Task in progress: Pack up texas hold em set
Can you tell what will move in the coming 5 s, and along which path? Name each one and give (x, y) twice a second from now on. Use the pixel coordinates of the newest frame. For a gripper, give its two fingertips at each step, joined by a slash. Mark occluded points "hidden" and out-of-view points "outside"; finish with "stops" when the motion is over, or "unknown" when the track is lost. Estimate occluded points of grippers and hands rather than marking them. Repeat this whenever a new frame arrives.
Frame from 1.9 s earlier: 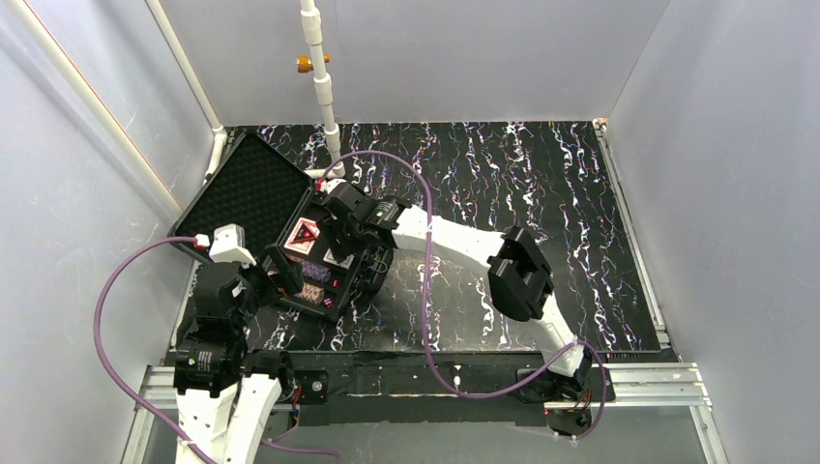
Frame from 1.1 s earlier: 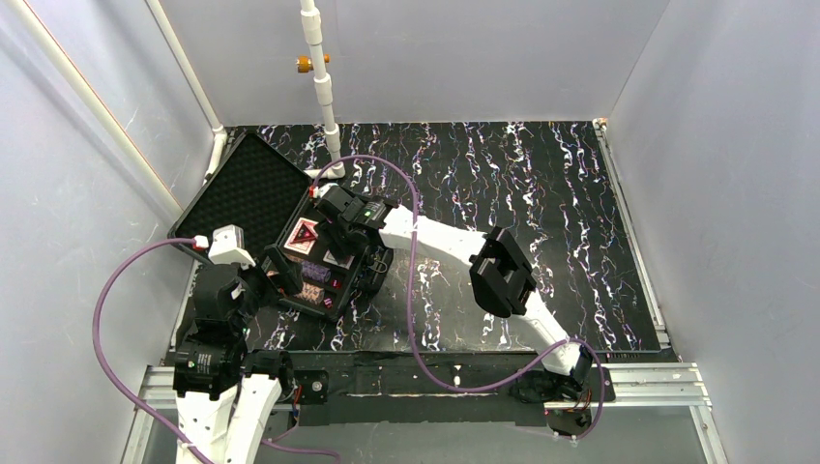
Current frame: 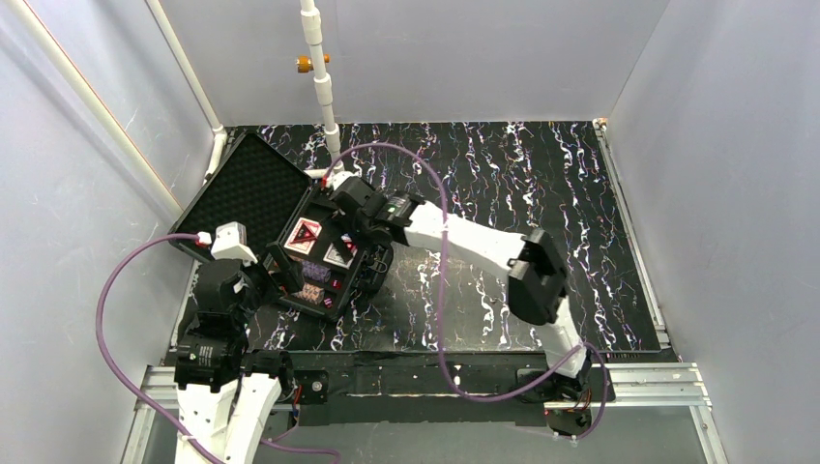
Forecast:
robot's right gripper: (343, 250)/(374, 229) (401, 240)/(435, 232) (405, 252)/(437, 247) (393, 254)/(423, 254) (381, 244)/(406, 247) (378, 247)/(391, 247) (383, 248)/(393, 248) (399, 260)/(407, 259) (432, 272)/(432, 272) (400, 261)/(423, 256) (382, 260)/(405, 250)

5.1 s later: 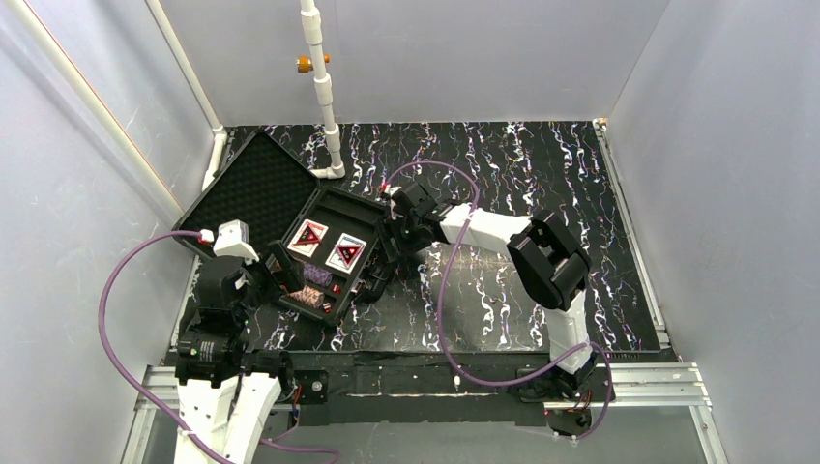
black poker case: (288, 228) (303, 229) (317, 229) (335, 229) (351, 229) stops
red and black triangular button: (347, 251) (362, 254) (376, 256) (395, 257) (413, 256) stops
robot's left gripper: (262, 270)/(301, 262) (263, 270)/(301, 262) (263, 270)/(301, 262) (263, 270)/(301, 262) (264, 270)/(302, 262) (263, 263)/(301, 255) (253, 227)/(290, 218) (231, 197)/(255, 187) (241, 206)/(242, 205) (260, 215)/(260, 215) (264, 206)/(264, 206)
robot's right gripper: (383, 259)/(406, 250) (378, 262)/(396, 252) (383, 260)/(397, 252) (410, 261)/(421, 255) (443, 257)/(454, 252) (453, 253)/(471, 247) (457, 249)/(487, 242) (461, 257)/(490, 254) (457, 272)/(472, 272) (440, 264)/(451, 263) (372, 224)/(380, 222)

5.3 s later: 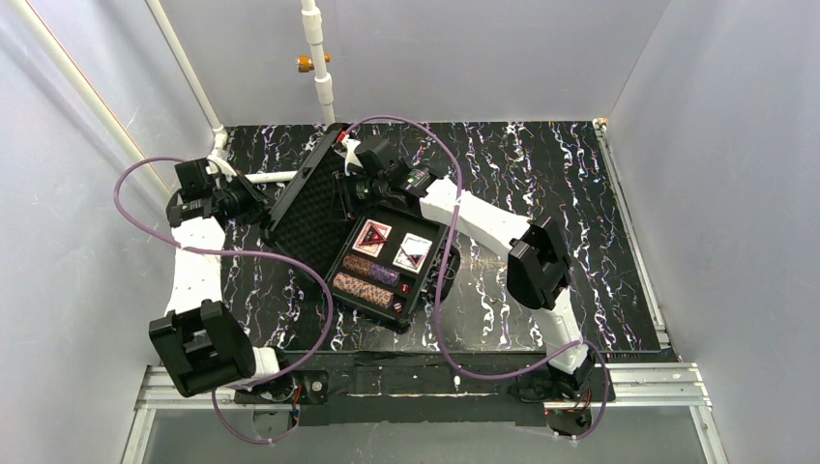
black poker case: (359, 231) (366, 234) (374, 236) (379, 239) (382, 242) (386, 244) (388, 247) stops
robot's left gripper: (280, 204)/(280, 204) (300, 208)/(300, 208) (317, 213)/(317, 213) (330, 223)/(330, 223) (335, 233)/(335, 233) (345, 242)/(346, 242) (353, 255)/(353, 255) (353, 260)/(353, 260) (328, 245)/(362, 247) (340, 240)/(370, 243) (389, 260)/(402, 265)
robot's right gripper: (328, 217)/(334, 216) (327, 213)/(331, 212) (339, 217)/(343, 216) (358, 230)/(362, 229) (374, 245)/(379, 243) (394, 265)/(399, 264) (411, 284)/(416, 283) (424, 275)/(433, 273) (439, 280)/(466, 273) (457, 275)/(484, 271) (478, 276)/(495, 278)

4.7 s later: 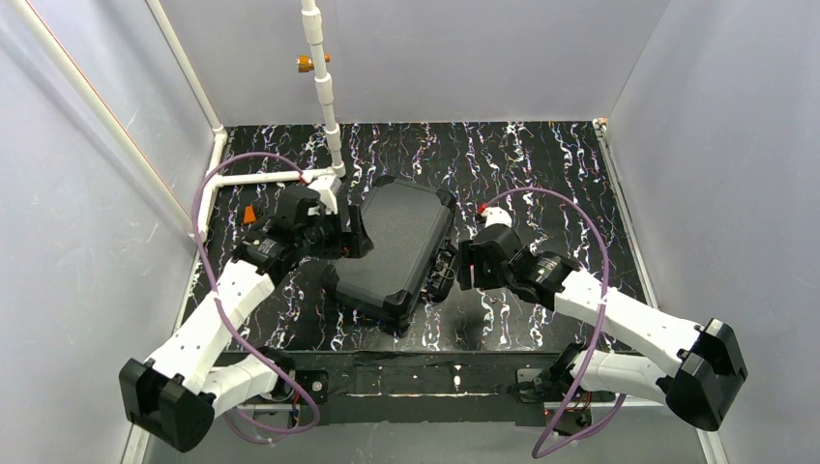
robot's left gripper: (343, 242)/(373, 245) (392, 261)/(403, 265) (410, 258)/(411, 258) (410, 265)/(410, 265) (411, 270)/(411, 270) stops
robot's right gripper: (459, 275)/(486, 272) (477, 277)/(494, 279) (463, 278)/(476, 280) (462, 281)/(469, 283) (458, 276)/(460, 277) (456, 274)/(458, 274) (451, 269)/(453, 269) (443, 256)/(445, 257) (439, 257)/(441, 257) (439, 260)/(441, 260) (437, 269)/(438, 269)

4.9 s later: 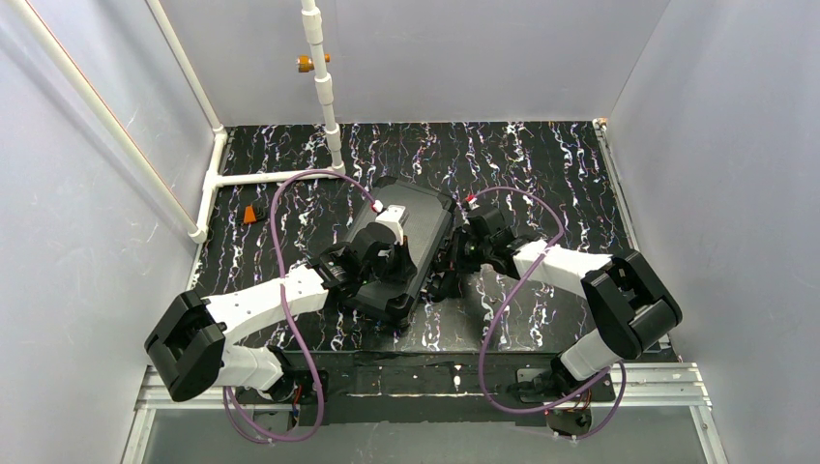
robot's left gripper: (417, 272)/(417, 272) (417, 273)/(417, 273) (417, 273)/(417, 273) (417, 273)/(417, 273) (417, 273)/(417, 273) (417, 273)/(417, 273) (414, 277)/(414, 277) (381, 284)/(403, 293) (345, 257)/(382, 272) (283, 244)/(327, 253) (251, 249)/(297, 252)
robot's right gripper: (438, 267)/(439, 267) (437, 269)/(438, 269) (438, 269)/(438, 270) (441, 270)/(441, 270) (440, 271)/(440, 271) (438, 270)/(438, 270) (445, 266)/(445, 266) (447, 248)/(451, 248) (440, 221)/(471, 216) (460, 202)/(493, 196) (466, 202)/(501, 196)

